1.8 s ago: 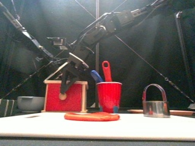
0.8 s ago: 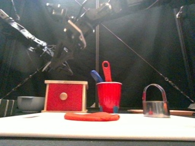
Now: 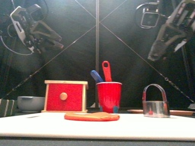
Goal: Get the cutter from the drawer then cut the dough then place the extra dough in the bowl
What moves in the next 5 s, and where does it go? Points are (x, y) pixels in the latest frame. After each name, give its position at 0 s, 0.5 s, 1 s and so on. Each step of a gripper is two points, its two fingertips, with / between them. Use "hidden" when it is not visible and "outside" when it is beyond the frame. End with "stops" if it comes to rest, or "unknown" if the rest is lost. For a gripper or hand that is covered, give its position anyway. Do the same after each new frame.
round metal cutter with handle: (156, 104) (156, 104) (156, 104) (130, 93) (103, 83) (95, 88) (98, 97) (100, 98) (99, 98) (96, 97) (92, 97)
left gripper: (61, 39)/(63, 47) (65, 46)/(66, 54) (68, 52)/(69, 62) (64, 54)/(65, 64) (60, 57)/(62, 66) (58, 58)/(60, 67) (57, 59)/(59, 68) (57, 59)/(59, 69) (57, 60)/(59, 69) stops
right gripper: (153, 61)/(149, 59) (157, 78)/(152, 78) (162, 95)/(155, 98) (134, 84)/(130, 87) (107, 74)/(105, 75) (97, 78)/(95, 79) (95, 80)/(93, 83) (94, 79)/(92, 83) (93, 80)/(92, 82) (89, 79)/(88, 81) (86, 76)/(85, 81)

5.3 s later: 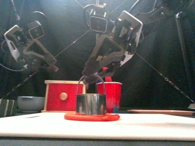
round metal cutter with handle: (91, 98) (91, 98) (91, 98) (91, 98) (91, 98) (91, 98) (92, 98) (92, 98) (92, 99) (92, 100) (93, 101)
left gripper: (56, 61)/(58, 70) (56, 50)/(61, 64) (63, 60)/(68, 74) (70, 74)/(71, 84) (78, 79)/(77, 88) (82, 84)/(80, 90) (84, 88)/(83, 92) (84, 90)/(83, 93) (84, 92)/(83, 94) (85, 93)/(84, 96) (85, 94)/(84, 96)
right gripper: (84, 74)/(84, 83) (111, 56)/(107, 67) (109, 72)/(107, 82) (107, 76)/(105, 86) (104, 81)/(104, 90) (101, 82)/(101, 90) (100, 86)/(99, 90) (100, 90)/(99, 92) (99, 92)/(98, 94) (98, 93)/(97, 95) (97, 94)/(96, 96)

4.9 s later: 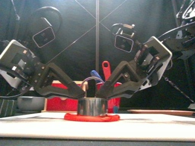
left gripper: (85, 94)/(84, 96) (85, 94)/(84, 97) (85, 94)/(84, 97) (85, 94)/(84, 97) (85, 93)/(83, 96) (83, 93)/(82, 96) (80, 90)/(79, 93) (76, 88)/(76, 92) (73, 94)/(73, 97) (74, 98)/(72, 101) (76, 107)/(75, 109)
right gripper: (97, 94)/(96, 96) (97, 94)/(95, 96) (97, 95)/(95, 97) (97, 94)/(95, 96) (97, 94)/(95, 95) (97, 93)/(95, 95) (97, 86)/(95, 90) (98, 78)/(96, 85) (101, 68)/(99, 79) (101, 62)/(99, 74) (96, 73)/(94, 81)

